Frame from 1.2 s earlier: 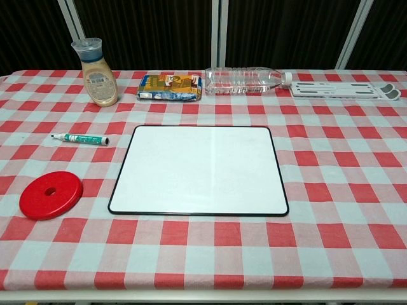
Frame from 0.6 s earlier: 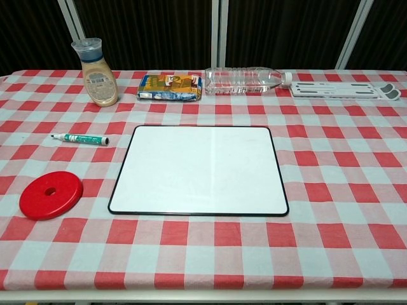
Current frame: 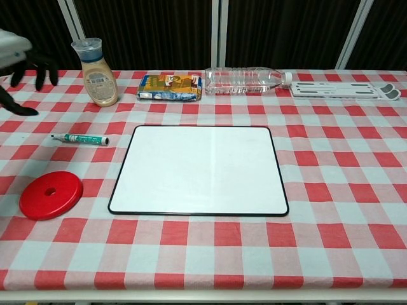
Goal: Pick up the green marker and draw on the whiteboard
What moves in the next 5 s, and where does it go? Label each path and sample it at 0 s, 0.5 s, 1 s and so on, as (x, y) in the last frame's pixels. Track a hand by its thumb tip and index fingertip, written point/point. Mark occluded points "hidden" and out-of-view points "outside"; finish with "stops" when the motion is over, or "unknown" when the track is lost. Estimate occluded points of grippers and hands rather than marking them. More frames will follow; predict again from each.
green marker: (81, 139) (81, 139) (81, 139) (80, 139) (86, 133) (126, 124) (156, 130) (177, 140) (168, 143) (182, 143) (188, 143)
left robot hand: (38, 113)/(55, 85) (86, 133)/(99, 116) (87, 144)/(97, 130) (88, 147)/(94, 136) (97, 139)/(101, 128) (135, 124)/(130, 117) (164, 130)/(156, 123) (185, 141)/(177, 134) (177, 143)/(169, 137) (191, 144)/(183, 138) (198, 143)/(188, 137)

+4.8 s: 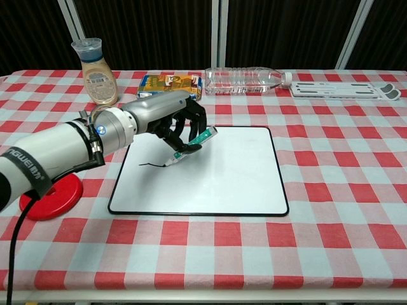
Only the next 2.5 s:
green marker: (192, 146) (182, 137) (179, 143) (173, 144) (148, 117) (92, 116)
left robot hand: (202, 147)/(192, 140) (193, 137)/(183, 131) (189, 144)/(180, 138) (184, 145)/(174, 139) (159, 117)/(152, 111) (102, 121)/(107, 110)

